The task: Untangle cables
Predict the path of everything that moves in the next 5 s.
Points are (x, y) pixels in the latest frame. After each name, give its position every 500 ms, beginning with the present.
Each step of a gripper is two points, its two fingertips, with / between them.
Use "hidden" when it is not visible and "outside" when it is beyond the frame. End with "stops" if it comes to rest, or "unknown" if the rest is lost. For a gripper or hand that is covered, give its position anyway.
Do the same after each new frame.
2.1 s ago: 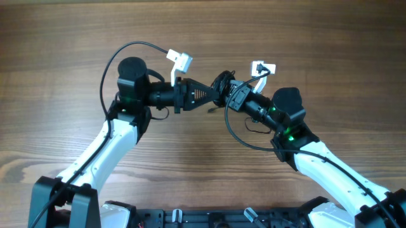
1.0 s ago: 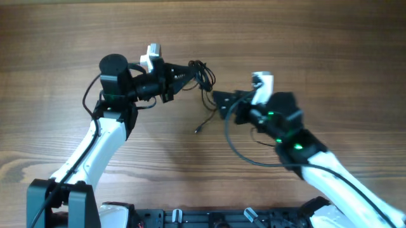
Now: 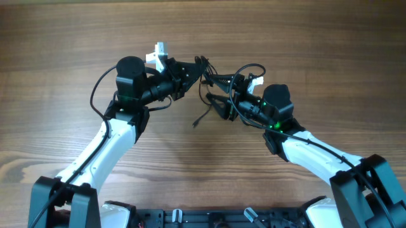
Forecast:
thick black USB cable: (204, 70) (211, 71) (216, 69) (215, 74) (212, 80) (193, 79) (194, 100) (203, 112) (209, 105) (208, 101) (177, 85)
medium black USB cable: (206, 74) (211, 73) (217, 70) (216, 75) (212, 81) (195, 80) (197, 102) (206, 114) (212, 108) (210, 106) (181, 88)
thin black cable: (205, 91) (210, 86) (216, 78) (215, 81) (213, 84) (201, 86) (204, 108) (210, 119) (214, 117) (213, 116) (188, 97)
robot's left gripper: (205, 67)/(205, 67) (210, 72)/(210, 71) (193, 77)/(196, 61) (199, 90)/(213, 76) (203, 81)/(207, 77) (178, 70)/(178, 70) (195, 96)/(195, 96) (205, 107)/(205, 107) (196, 103)/(209, 104) (208, 98)/(209, 98) (173, 83)/(173, 83)
robot's right gripper: (210, 77)/(207, 94) (218, 72)/(215, 83) (227, 69)/(227, 69) (230, 78)/(231, 78) (220, 81)/(220, 81) (223, 74)/(232, 81) (217, 98)/(224, 92) (209, 116)/(213, 110) (217, 100)/(217, 100) (214, 101)/(215, 102) (198, 110)/(215, 105)

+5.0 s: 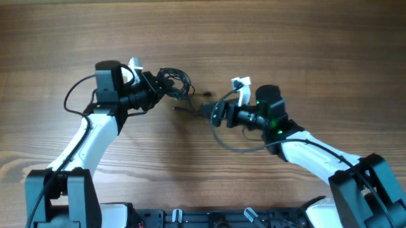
thick black USB cable: (176, 84) (187, 92) (189, 103) (180, 104) (187, 102) (191, 104) (193, 107) (196, 116) (198, 115) (204, 115) (208, 117)
medium black USB cable: (180, 87) (190, 94) (193, 102) (188, 110) (193, 107) (196, 108) (194, 106) (193, 104) (195, 97) (200, 101) (204, 103)
thin black cable: (187, 97) (195, 101) (202, 108) (204, 120) (207, 118) (206, 120) (201, 120) (198, 123) (199, 117) (202, 118) (204, 119)
robot's left gripper: (173, 83)/(173, 83) (186, 91)/(186, 91) (184, 103)/(184, 103) (175, 103)/(176, 103) (183, 102)/(183, 102) (188, 103)/(188, 103) (183, 95)/(183, 95) (186, 97)/(186, 97) (182, 96)/(182, 96) (192, 96)/(192, 96) (201, 102)/(201, 102)
robot's right gripper: (200, 108)/(216, 105) (201, 101)/(207, 98) (215, 97)/(216, 97) (211, 94)/(223, 91) (203, 107)/(212, 100) (202, 119)/(205, 114) (202, 126)/(202, 126) (207, 97)/(207, 96) (230, 84)/(230, 83) (202, 106)/(202, 106) (210, 100)/(210, 100)

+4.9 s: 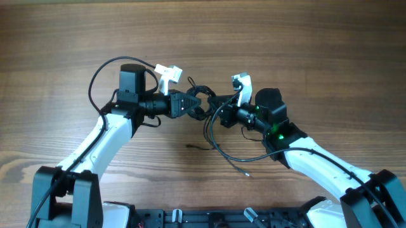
thick black USB cable: (207, 116) (214, 119) (213, 119) (217, 125) (217, 127) (222, 131) (225, 134) (226, 134) (225, 133) stops
medium black USB cable: (202, 103) (209, 104) (211, 106) (215, 114) (217, 117) (222, 123) (226, 126) (226, 126) (224, 124) (223, 123) (223, 117)
thin black cable: (204, 118) (207, 120) (208, 121) (211, 126) (211, 127) (216, 133) (219, 136) (220, 136) (219, 135) stops
robot's left gripper: (200, 101)/(200, 101) (210, 105)/(210, 105) (207, 103)/(207, 103) (216, 110)/(216, 110) (216, 113)/(216, 113) (220, 123)/(220, 123) (221, 125)/(221, 126) (223, 127)/(223, 127) (217, 121)/(217, 121) (218, 121)/(218, 121) (222, 126)/(222, 126)
robot's right gripper: (209, 99)/(210, 99) (209, 100)/(211, 99) (218, 95)/(222, 91) (215, 97)/(218, 95) (211, 97)/(213, 97) (246, 63)/(247, 64) (257, 70)/(263, 69) (229, 101)/(233, 91) (242, 99)/(245, 87) (244, 109)/(243, 89) (220, 95)/(228, 80)

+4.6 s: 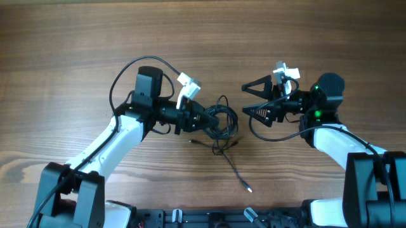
thick black USB cable: (223, 131) (224, 131) (226, 130) (225, 129) (219, 124) (218, 125) (219, 126) (213, 122) (217, 124) (202, 120) (161, 107)
medium black USB cable: (223, 122) (223, 116) (224, 110) (221, 103) (210, 96) (208, 95) (210, 97) (207, 95) (211, 98) (206, 102) (191, 111)
thin black cable: (218, 133) (218, 132) (218, 132) (217, 130) (214, 127) (212, 129) (211, 130) (208, 129) (210, 130) (196, 126) (159, 117)
robot's left gripper: (218, 122)/(218, 122) (224, 129)/(224, 129) (227, 130)/(227, 130) (221, 116)/(222, 116) (210, 106)/(210, 106) (210, 110)/(210, 110) (215, 113)/(215, 113) (185, 96)/(189, 96) (193, 110)/(211, 110) (171, 102)/(172, 102) (148, 88)/(148, 88)
robot's right gripper: (243, 109)/(242, 88) (219, 92)/(228, 78) (255, 69)/(276, 72) (271, 82)/(271, 82) (251, 89)/(263, 99) (214, 93)/(223, 94) (221, 94)/(221, 94) (227, 108)/(227, 108) (236, 112)/(236, 112) (245, 114)/(245, 114) (256, 101)/(266, 106)

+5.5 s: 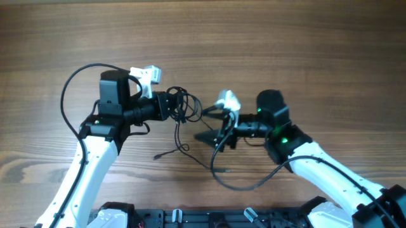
thick black USB cable: (186, 118) (190, 123) (183, 126) (199, 114) (225, 96) (197, 107) (191, 109) (191, 109) (191, 109) (198, 113) (200, 113)
medium black USB cable: (213, 114) (223, 118) (215, 117) (221, 105) (238, 92) (206, 98) (199, 99) (211, 101) (218, 101) (221, 105) (220, 105)
thin black cable: (178, 124) (181, 127) (179, 127) (205, 111) (228, 102) (205, 94) (200, 92) (200, 92) (200, 92) (207, 96) (210, 94)
robot's left gripper: (181, 99)/(181, 99) (188, 104)/(190, 104) (170, 112)/(170, 112) (128, 102)/(134, 98) (149, 87)/(171, 75) (153, 89)/(174, 77) (145, 90)/(159, 75) (144, 86)/(164, 74) (144, 84)/(166, 76) (163, 88)/(187, 86) (175, 103)/(195, 99)
robot's right gripper: (195, 136)/(200, 114) (186, 128)/(190, 115) (206, 104)/(206, 104) (298, 81)/(298, 81) (229, 73)/(229, 72) (236, 79)/(259, 81) (204, 78)/(228, 77) (182, 109)/(198, 123) (185, 107)/(186, 107) (187, 80)/(187, 80) (190, 62)/(190, 62)

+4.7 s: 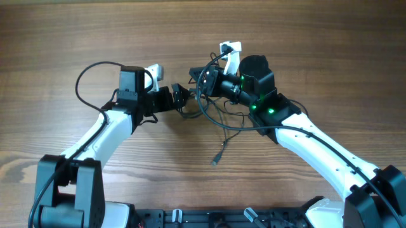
thick black USB cable: (202, 116) (199, 111) (178, 114) (169, 116) (169, 118) stops
medium black USB cable: (223, 107) (219, 103) (206, 99) (187, 106) (186, 110) (190, 110) stops
thin black cable: (212, 98) (209, 92) (207, 73) (273, 75) (275, 84) (242, 87) (244, 82) (269, 82) (293, 83) (294, 79) (285, 75)
robot's left gripper: (167, 98)/(189, 93) (181, 103)/(189, 101) (146, 112)/(149, 110) (132, 118)/(136, 114) (133, 113)/(134, 112) (137, 112)/(139, 108) (136, 114)/(141, 105) (138, 113)/(138, 113) (134, 115)/(134, 115) (131, 117)/(133, 115) (129, 117)/(131, 115)
robot's right gripper: (191, 71)/(191, 71) (187, 54)/(187, 54) (296, 8)/(296, 8) outside (405, 42)/(405, 43) (270, 67)/(286, 73) (229, 73)/(249, 60) (244, 59)/(244, 59) (313, 45)/(313, 45) (289, 78)/(297, 79) (274, 83)/(293, 84)

